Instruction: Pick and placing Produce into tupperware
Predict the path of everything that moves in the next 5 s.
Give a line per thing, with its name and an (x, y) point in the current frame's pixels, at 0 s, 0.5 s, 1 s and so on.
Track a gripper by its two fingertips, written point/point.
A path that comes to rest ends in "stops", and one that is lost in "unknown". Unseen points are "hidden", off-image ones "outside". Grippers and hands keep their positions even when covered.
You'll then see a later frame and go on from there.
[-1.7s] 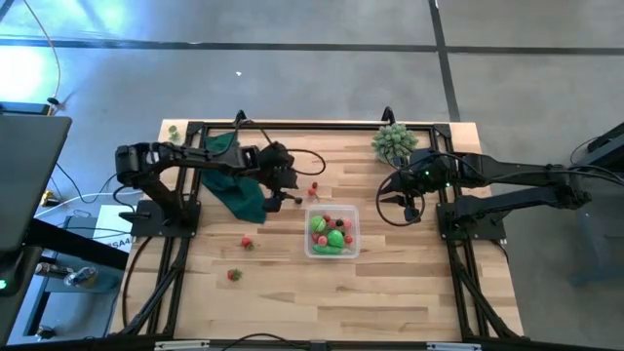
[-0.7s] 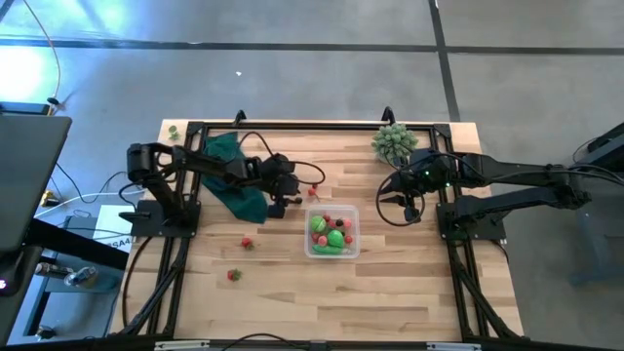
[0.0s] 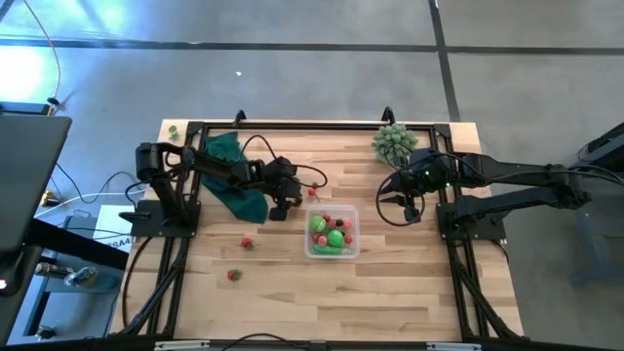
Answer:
dark blackberry: (298, 201) (298, 201) (298, 201) (298, 201) (298, 201) (300, 197) (302, 190) (318, 197) hidden hidden hidden
robot's left gripper: (302, 197)/(300, 206) (303, 196)/(300, 205) (301, 197)/(299, 206) (302, 197)/(299, 206) (302, 199)/(300, 205) (302, 198)/(300, 204) (306, 187)/(305, 193) (321, 188)/(320, 195) (336, 215)/(333, 221) (336, 223)/(333, 229) (336, 223)/(331, 231)

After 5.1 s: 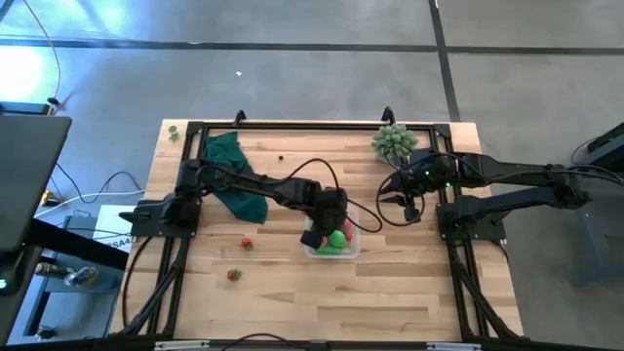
robot's left gripper: (336, 223)/(331, 231) (330, 200)/(327, 207) (302, 153)/(301, 160) (286, 145)/(286, 152) (279, 149)/(280, 159) (280, 154)/(282, 163) stops

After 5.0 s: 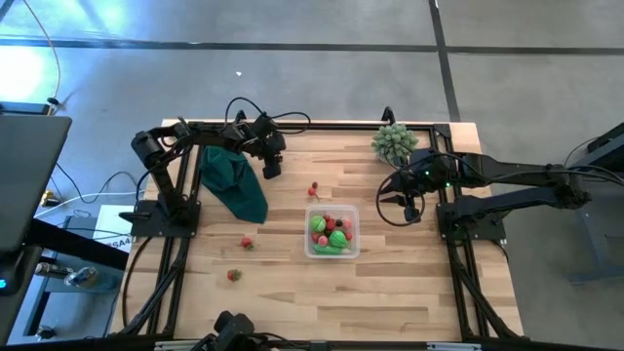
small dark berry: (281, 158) hidden hidden hidden hidden (297, 149) (316, 177) (325, 208) hidden hidden hidden
robot's left gripper: (281, 154)/(282, 161) (281, 156)/(283, 162) (282, 156)/(283, 162) (282, 157)/(283, 160) (284, 153)/(285, 156) (297, 139)/(298, 143) (321, 173)/(321, 177) (331, 212)/(330, 216) (333, 226)/(332, 230) stops

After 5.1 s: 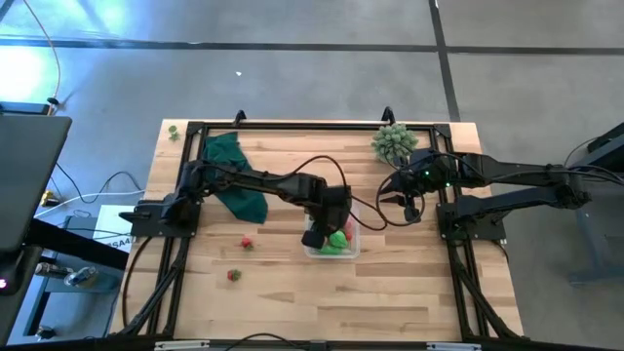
red strawberry: (248, 243) (248, 243) (248, 243) (248, 243) (248, 243) (248, 243) (248, 243) (248, 243) (248, 243) (247, 243) (262, 229)
robot's left gripper: (333, 226)/(330, 231) (320, 216)/(318, 221) (293, 210)/(291, 216) (254, 230)/(252, 234) (246, 237)/(245, 242) (247, 235)/(246, 246) (248, 238)/(247, 249) (249, 239)/(247, 251) (247, 241)/(246, 250) (247, 242)/(246, 249) (251, 238)/(250, 246)

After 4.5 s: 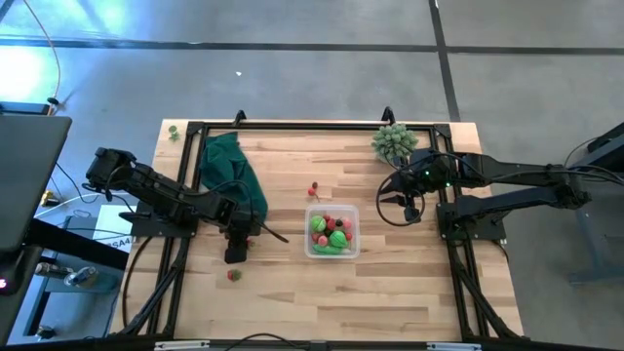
red strawberry: (247, 243) (262, 229) (277, 215) (300, 208) (321, 211) hidden hidden hidden (325, 228) stops
robot's left gripper: (247, 242)/(246, 249) (251, 238)/(250, 246) (271, 219)/(272, 228) (303, 196)/(302, 205) (329, 218)/(326, 226) (332, 225)/(329, 232) (333, 223)/(328, 233) (331, 223)/(326, 232) (311, 213)/(307, 222) (269, 213)/(266, 225) (232, 261)/(229, 272)

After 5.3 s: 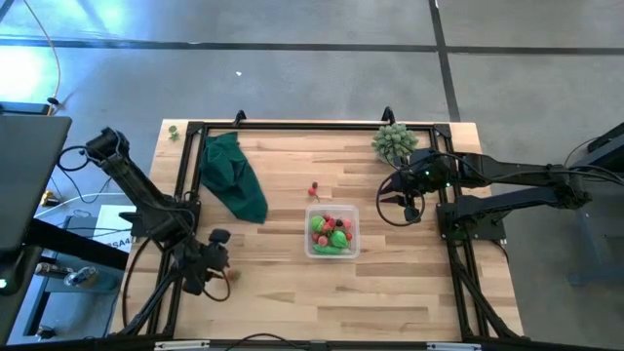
robot's left gripper: (229, 269)/(224, 278) (233, 266)/(228, 276) (235, 266)/(227, 279) (239, 270)/(231, 284) (239, 271)/(232, 285) (238, 272)/(233, 282) (238, 273)/(233, 282) (242, 272)/(237, 282) stops

